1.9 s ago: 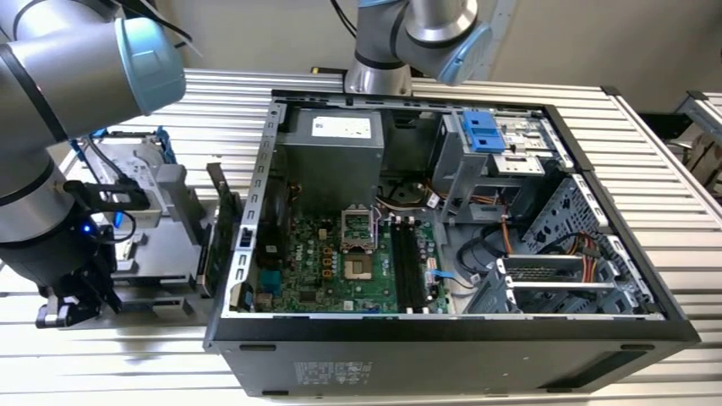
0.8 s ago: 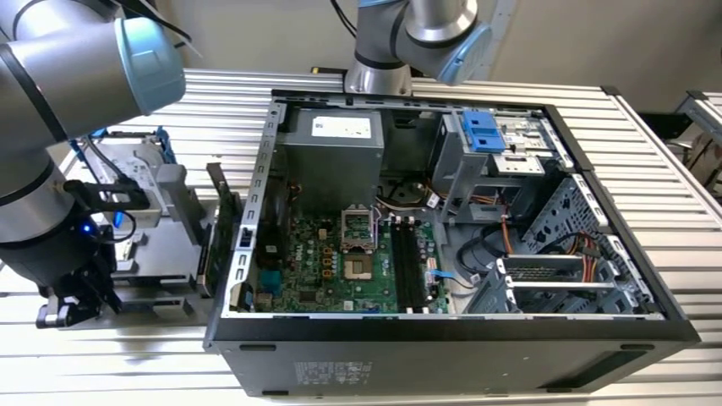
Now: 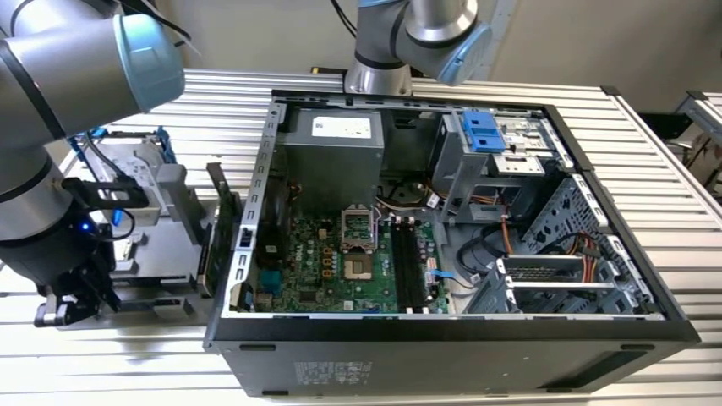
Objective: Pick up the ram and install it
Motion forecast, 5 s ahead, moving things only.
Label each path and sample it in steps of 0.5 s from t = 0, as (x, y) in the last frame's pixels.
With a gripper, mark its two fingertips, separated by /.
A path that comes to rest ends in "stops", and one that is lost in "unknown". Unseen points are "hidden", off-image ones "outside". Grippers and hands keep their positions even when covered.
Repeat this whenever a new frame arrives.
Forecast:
RAM stick: (123, 306) (122, 304) (120, 303) (119, 302) (118, 301) (117, 299) (114, 297) (111, 293) (109, 289) (107, 287) (105, 285)
gripper: (106, 310)/(106, 310) (105, 309)/(105, 309) (103, 307)/(103, 307) (102, 306)/(102, 306) (101, 305)/(101, 305) (100, 304)/(100, 304) (97, 301)/(97, 301) (95, 298)/(95, 298) (92, 296)/(92, 296) (89, 293)/(89, 293) (86, 290)/(86, 290)

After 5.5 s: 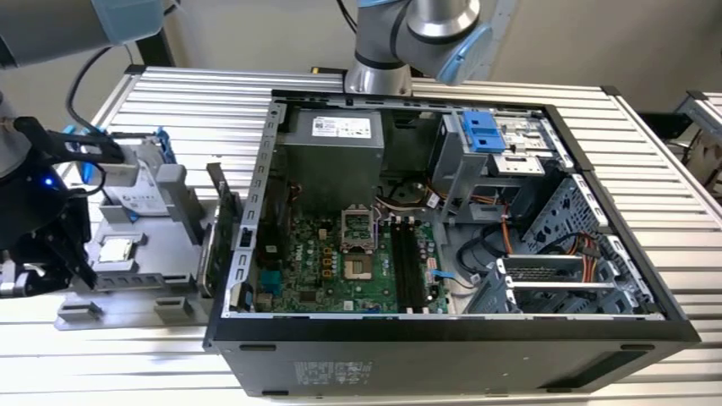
RAM stick: (103, 282) (100, 278) (99, 274) (98, 270) (97, 268) (96, 267) (95, 265) (93, 263) (91, 260) (88, 257) (85, 253)
gripper: (83, 287)/(83, 287) (80, 283)/(80, 283) (78, 280)/(78, 280) (79, 274)/(79, 274) (79, 271)/(79, 271) (78, 269)/(78, 269) (77, 267)/(77, 267) (74, 264)/(74, 264) (71, 261)/(71, 261) (68, 258)/(68, 258) (65, 255)/(65, 255)

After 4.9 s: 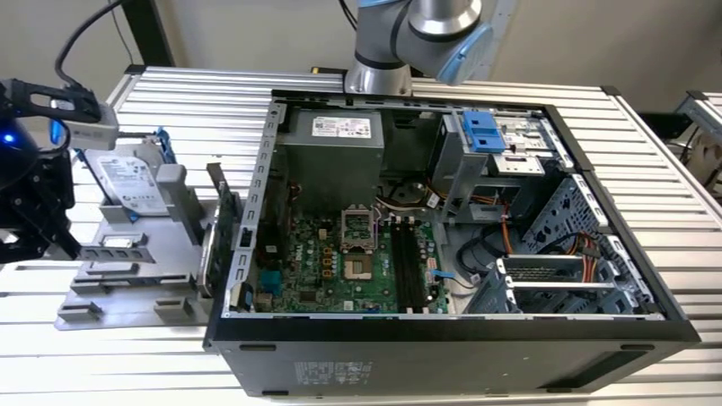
RAM stick: (86, 254) (83, 251) (80, 247) (75, 241) (72, 236) (68, 231) (63, 224) (58, 216) (52, 209) (47, 202) (47, 201)
gripper: (66, 255)/(66, 255) (63, 252)/(63, 252) (59, 248)/(59, 248) (54, 242)/(54, 242) (50, 238)/(50, 238) (45, 232)/(45, 232) (39, 225)/(39, 225) (31, 217)/(31, 217) (23, 208)/(23, 208) (17, 201)/(17, 201) (16, 201)/(16, 201)

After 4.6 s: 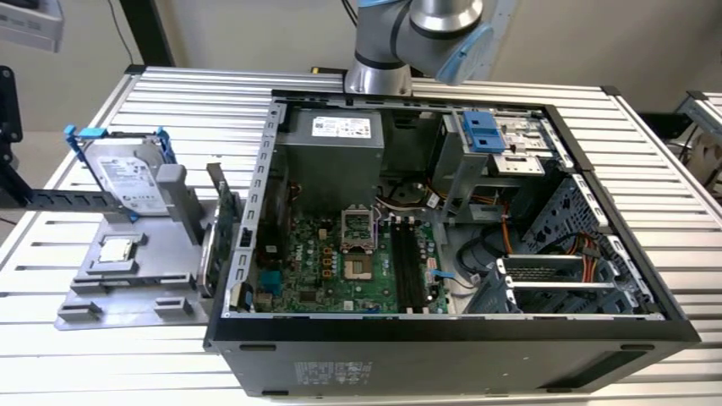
RAM stick: (46, 201) (47, 201) (47, 201) (55, 201) (67, 201) (79, 201) (92, 201) (107, 201) (122, 201) (138, 202) (155, 202)
gripper: (16, 201)/(16, 201) (16, 201)/(16, 201) (18, 201)/(18, 201) (28, 201)/(28, 201) (41, 201)/(41, 201) (55, 201)/(55, 201) (70, 201)/(70, 201) (86, 201)/(86, 201) (102, 201)/(102, 201) (118, 201)/(118, 201) (135, 201)/(135, 201)

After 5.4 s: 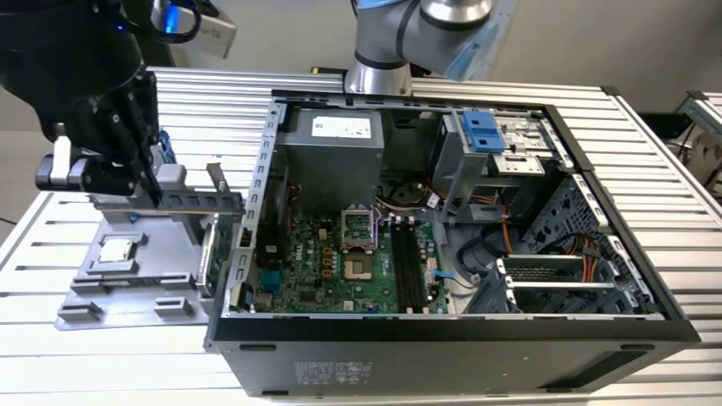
RAM stick: (168, 202) (182, 202) (196, 202) (210, 202) (223, 203) (239, 203) (254, 203) (269, 203) (282, 203) (296, 203) (310, 203)
gripper: (148, 202)/(148, 202) (164, 202)/(164, 202) (179, 202)/(179, 202) (192, 202)/(192, 202) (206, 202)/(206, 202) (221, 202)/(221, 202) (237, 202)/(237, 202) (253, 202)/(253, 202) (268, 202)/(268, 202) (282, 202)/(282, 202) (295, 202)/(295, 202)

